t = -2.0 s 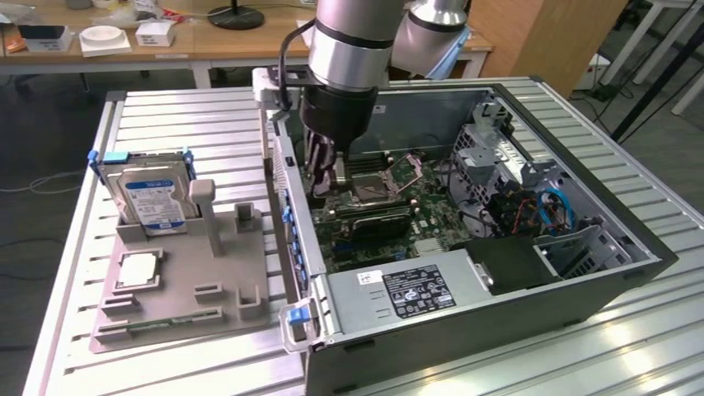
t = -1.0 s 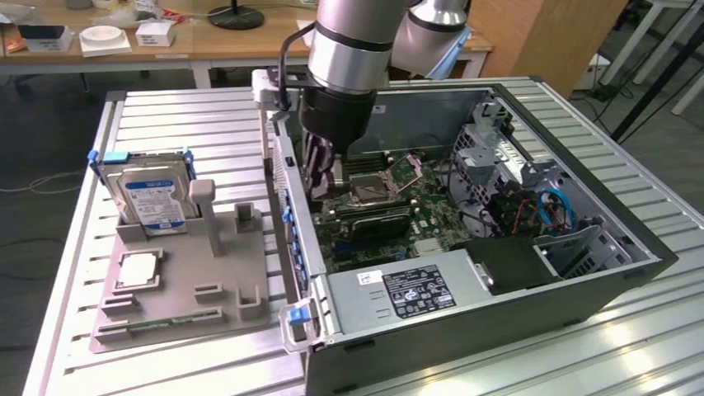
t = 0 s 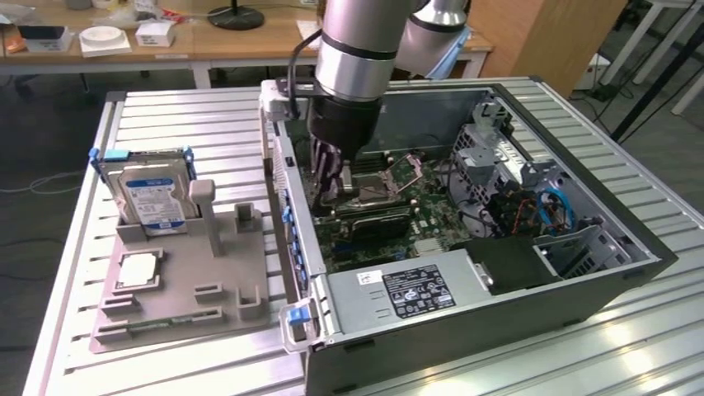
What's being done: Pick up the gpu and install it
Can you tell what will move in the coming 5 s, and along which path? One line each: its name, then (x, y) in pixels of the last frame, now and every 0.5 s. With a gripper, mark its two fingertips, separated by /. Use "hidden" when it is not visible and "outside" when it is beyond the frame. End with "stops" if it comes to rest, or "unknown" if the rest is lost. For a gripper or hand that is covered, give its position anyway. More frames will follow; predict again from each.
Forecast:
gripper: (322, 214)/(322, 215) (332, 216)/(332, 217) (342, 218)/(342, 218) (354, 217)/(354, 218) (363, 217)/(363, 218) (364, 220)/(364, 220) (366, 222)/(367, 222) (367, 222)/(367, 222) (369, 213)/(369, 213) stops

